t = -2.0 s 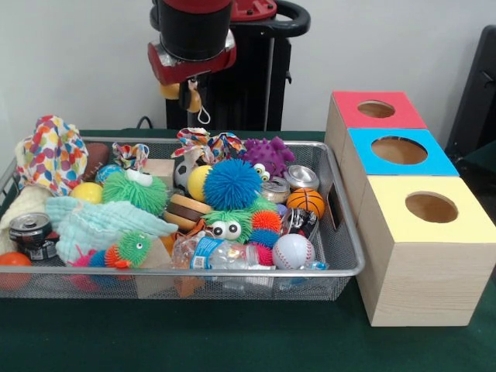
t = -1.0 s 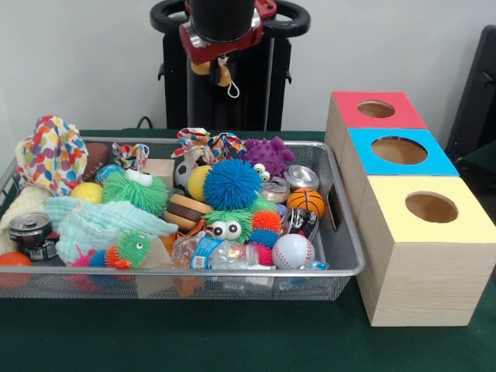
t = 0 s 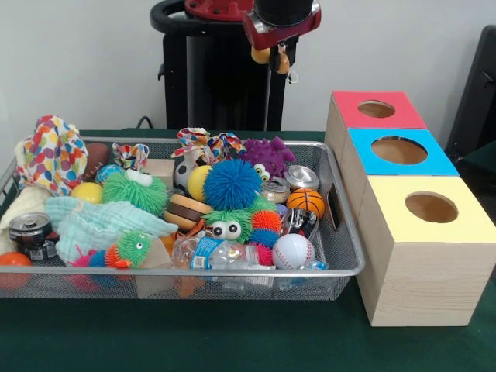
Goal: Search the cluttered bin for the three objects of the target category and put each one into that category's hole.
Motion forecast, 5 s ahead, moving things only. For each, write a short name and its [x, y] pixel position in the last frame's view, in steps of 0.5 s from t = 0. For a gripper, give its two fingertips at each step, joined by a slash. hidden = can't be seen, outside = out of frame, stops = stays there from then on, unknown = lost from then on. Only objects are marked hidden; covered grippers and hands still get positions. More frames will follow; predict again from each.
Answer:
small tan plush toy with white loop: [272, 58] [276, 56] [289, 56] [301, 56] [318, 57] [333, 57] [342, 57] [348, 58] [352, 56] [362, 52] [376, 48]
gripper: [281, 66]/[278, 68] [286, 64]/[283, 65] [298, 64]/[295, 65] [311, 63]/[308, 64] [326, 65]/[323, 66] [341, 65]/[338, 66] [351, 65]/[348, 66] [356, 67]/[352, 68] [357, 68]/[354, 69] [371, 62]/[368, 62] [389, 57]/[386, 57]

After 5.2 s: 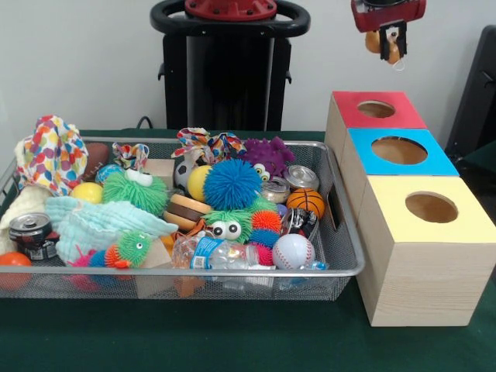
small tan plush toy with white loop: [383, 46] [391, 51] [395, 67] [392, 80] [389, 81] [382, 90] [375, 101] [373, 100] [371, 95] [373, 95] [372, 99]
gripper: [392, 56]/[389, 57] [401, 58]/[397, 59] [408, 82]/[404, 83] [404, 92]/[400, 93] [401, 90]/[398, 92] [392, 99]/[389, 100] [388, 111]/[385, 112] [385, 109]/[382, 110] [384, 104]/[381, 105] [385, 103]/[382, 104] [383, 108]/[380, 109]

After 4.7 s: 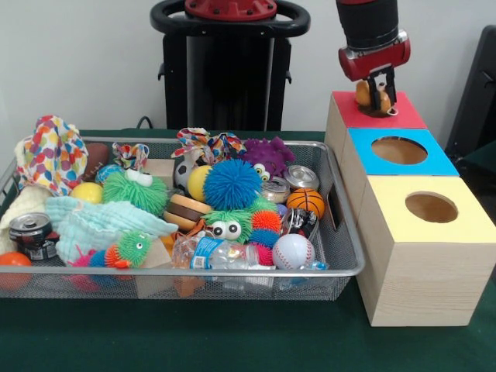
small tan plush toy with white loop: [373, 95] [372, 102] [371, 103] [370, 104] [372, 111] [372, 115] stops
gripper: [384, 105]/[381, 106] [383, 111]/[380, 112] [382, 113]/[379, 114] [380, 116]/[377, 118] [379, 127]/[376, 128] [375, 133]/[372, 134] [375, 133]/[372, 134] [378, 132]/[374, 133] [383, 130]/[371, 135] [383, 130]/[371, 135] [378, 132]/[377, 133]

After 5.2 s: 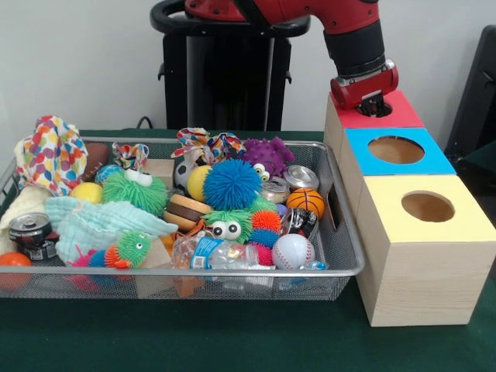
gripper: [378, 132]/[377, 133] [378, 132]/[377, 133] [377, 131]/[377, 131] [382, 130]/[371, 134] [381, 131]/[370, 135] [376, 133]/[365, 136] [374, 134]/[363, 137] [370, 134]/[362, 136] [362, 133]/[362, 133] [360, 124]/[360, 124] [360, 118]/[360, 118]

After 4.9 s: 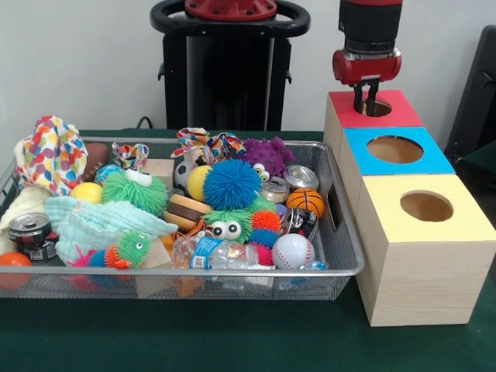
small tan plush toy with white loop: [368, 113] [368, 113] [369, 114] [369, 114] [371, 111] [371, 105] [370, 104] [371, 104] [371, 103] hidden hidden
gripper: [360, 118]/[360, 118] [361, 118]/[360, 118] [374, 117]/[358, 120] [374, 117]/[358, 120] [374, 106]/[361, 108] [366, 95]/[366, 95] [366, 94]/[366, 94] [371, 93]/[351, 96] [370, 91]/[348, 93] [371, 87]/[348, 90] [376, 66]/[353, 70]

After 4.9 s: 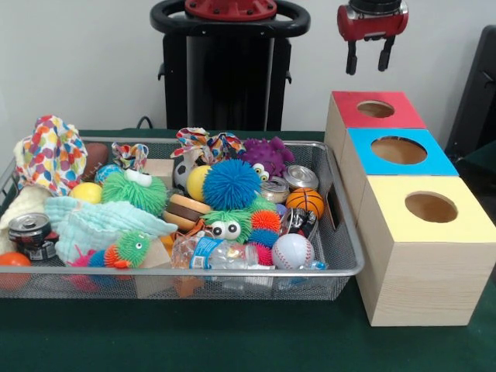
gripper: [374, 72]/[352, 75] [378, 58]/[356, 62] [372, 64]/[348, 67] [353, 83]/[328, 85] [335, 93]/[309, 95] [318, 105]/[291, 107] [300, 123]/[272, 125] [304, 130]/[276, 132] [302, 133]/[274, 136] [291, 142]/[263, 145] [288, 151]/[260, 155]

